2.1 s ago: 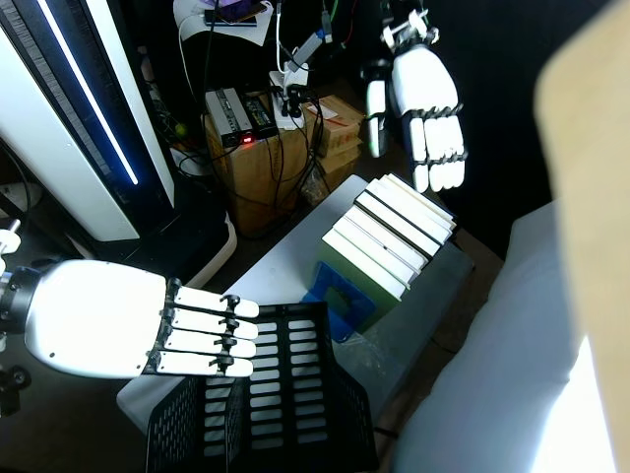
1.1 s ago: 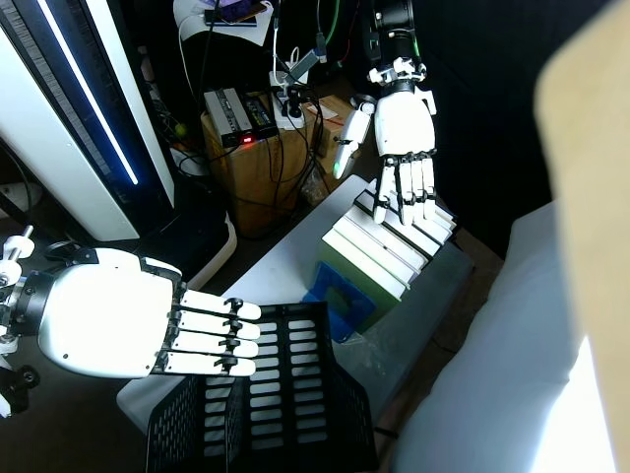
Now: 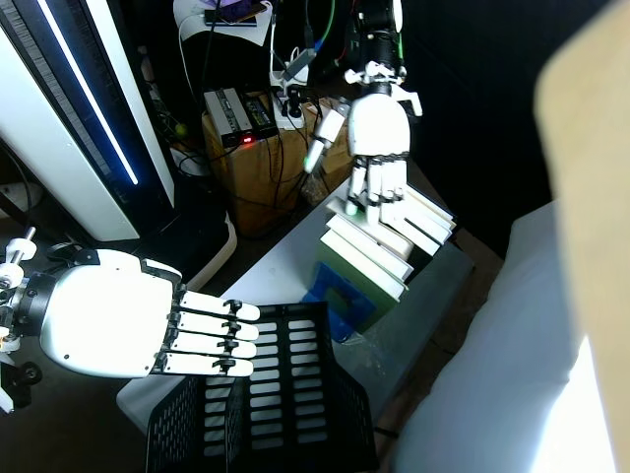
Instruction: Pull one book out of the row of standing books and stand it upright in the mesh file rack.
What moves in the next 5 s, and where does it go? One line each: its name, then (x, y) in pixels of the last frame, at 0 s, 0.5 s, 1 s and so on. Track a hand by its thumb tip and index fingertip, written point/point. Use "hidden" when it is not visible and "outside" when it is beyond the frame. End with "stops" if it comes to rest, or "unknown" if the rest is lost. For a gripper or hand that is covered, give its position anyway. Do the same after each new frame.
beige hardcover book: (357, 249) (349, 243) (340, 236) (332, 230) stops
left robot hand: (181, 277)/(259, 313) (181, 278)/(258, 315) (180, 279)/(257, 316) (180, 280)/(256, 317) (187, 269)/(260, 287) (245, 229)/(295, 220) (287, 200)/(324, 181) (297, 189)/(335, 168) (307, 177)/(346, 155) (304, 182)/(345, 161) (301, 194)/(345, 176)
right robot hand: (307, 171)/(350, 214) (287, 154)/(326, 202) (266, 136)/(302, 190) (246, 118)/(278, 178) (303, 120)/(340, 162) (369, 111)/(424, 131) (398, 101)/(456, 112) (401, 91)/(456, 99) (404, 82)/(457, 87) stops

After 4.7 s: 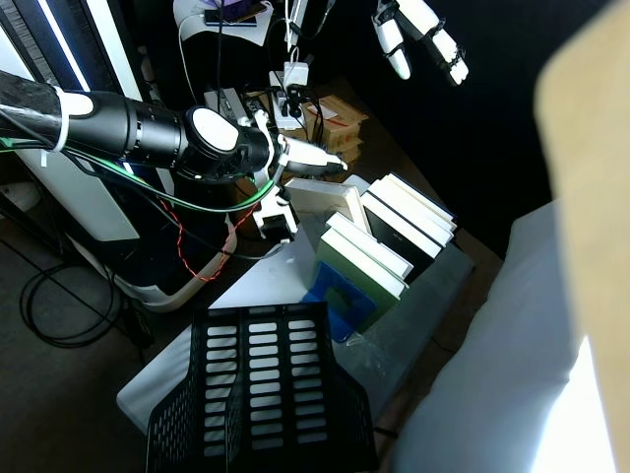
beige hardcover book: (334, 227) (334, 229) (334, 231) (333, 234) (332, 236) (331, 239) (330, 239) (330, 238) (334, 238) (341, 239) (352, 244)
green hardcover book: (354, 282) (354, 282) (352, 285) (350, 287) (349, 289) (347, 291) (346, 292) (346, 292) (346, 293) stops
left robot hand: (303, 187)/(345, 169) (300, 199)/(345, 181) (299, 207)/(348, 190) (297, 212)/(347, 195) (294, 215)/(344, 197) (291, 218)/(341, 200) (290, 218)/(335, 201) (288, 217)/(330, 201) (291, 216)/(332, 199) (295, 214)/(337, 197) (306, 218)/(349, 199)
right robot hand: (407, 78)/(457, 84) (402, 80)/(451, 86) (402, 79)/(451, 85) (405, 81)/(455, 88) (409, 85)/(462, 93) (414, 89)/(470, 98) (419, 93)/(476, 103) (422, 97)/(480, 108) (420, 97)/(480, 107) (419, 98)/(479, 108) (410, 108)/(467, 122)

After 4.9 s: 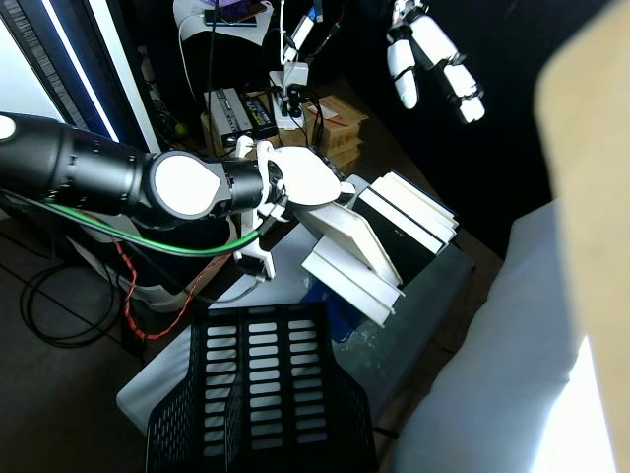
beige hardcover book: (348, 243) (371, 248) (402, 252) (412, 289) (423, 300) (398, 334) (349, 390) (321, 420) (326, 410) (330, 403) (326, 400)
green hardcover book: (344, 297) (346, 294) (348, 290) (356, 275) (359, 268) hidden hidden hidden hidden (359, 266) (359, 266)
left robot hand: (302, 217)/(345, 198) (321, 221)/(369, 201) (338, 217)/(403, 198) (366, 228)/(435, 229) (377, 226)/(449, 230) (354, 251)/(426, 257) (312, 297)/(381, 307) (288, 326)/(353, 338) (289, 329)/(351, 339) (289, 331)/(349, 341) (286, 331)/(344, 340)
right robot hand: (411, 107)/(468, 121) (409, 112)/(466, 126) (408, 114)/(466, 128) (408, 113)/(467, 130) (406, 116)/(464, 134) (404, 120)/(462, 137) (402, 123)/(460, 140) (401, 126)/(458, 142) stops

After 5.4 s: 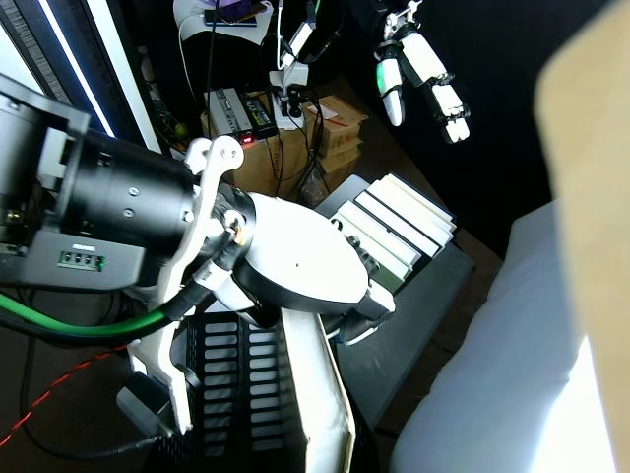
beige hardcover book: (312, 392) (308, 375) (304, 358) (308, 326) (287, 317) (282, 331) (290, 347) (309, 362) (311, 374) (295, 375) (291, 384)
left robot hand: (274, 321)/(328, 333) (275, 295)/(329, 307) (277, 269)/(330, 281) (278, 254)/(327, 261) (261, 252)/(309, 262) (261, 268)/(306, 280) (273, 288)/(317, 300) (289, 310)/(332, 319) (292, 327)/(336, 334) (282, 338)/(329, 346) (280, 346)/(325, 355)

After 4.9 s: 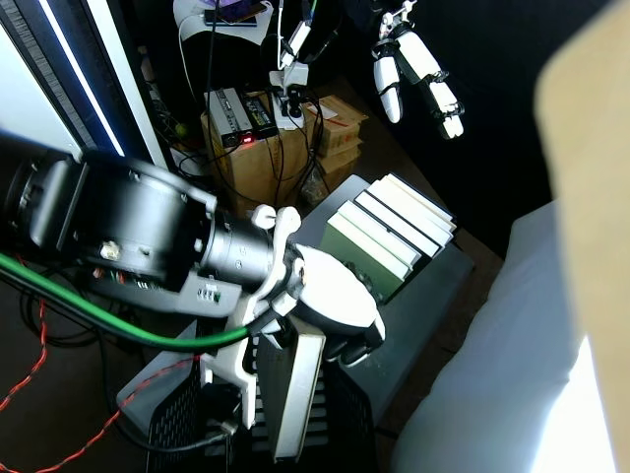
beige hardcover book: (291, 384) (290, 382) (289, 379) (284, 395) (283, 403) (275, 395) (277, 387) (284, 391) (291, 396) (297, 398) (299, 397)
left robot hand: (281, 346)/(326, 355) (278, 345)/(320, 354) (275, 345)/(314, 353) (271, 357)/(307, 362) (271, 362)/(308, 375) (267, 356)/(309, 366) (267, 357)/(318, 370) (272, 365)/(334, 373) (278, 373)/(352, 374) (281, 376)/(364, 372) (296, 365)/(377, 356)

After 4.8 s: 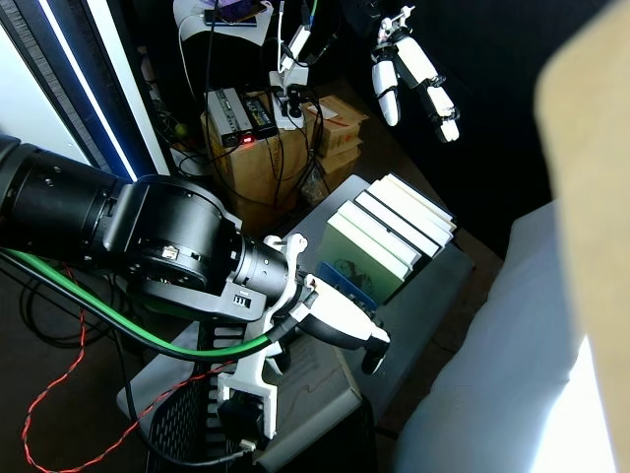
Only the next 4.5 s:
beige hardcover book: (298, 397) (300, 396) (301, 393) (302, 390) (303, 386) (293, 382) (283, 377) (276, 376) (283, 379) (296, 385)
left robot hand: (280, 372)/(366, 367) (320, 355)/(394, 340) (311, 358)/(385, 366) (303, 361)/(377, 391) (294, 364)/(368, 417) (288, 366)/(349, 410) (282, 367)/(330, 402) (276, 368)/(318, 394) (279, 367)/(327, 387) (291, 370)/(342, 377)

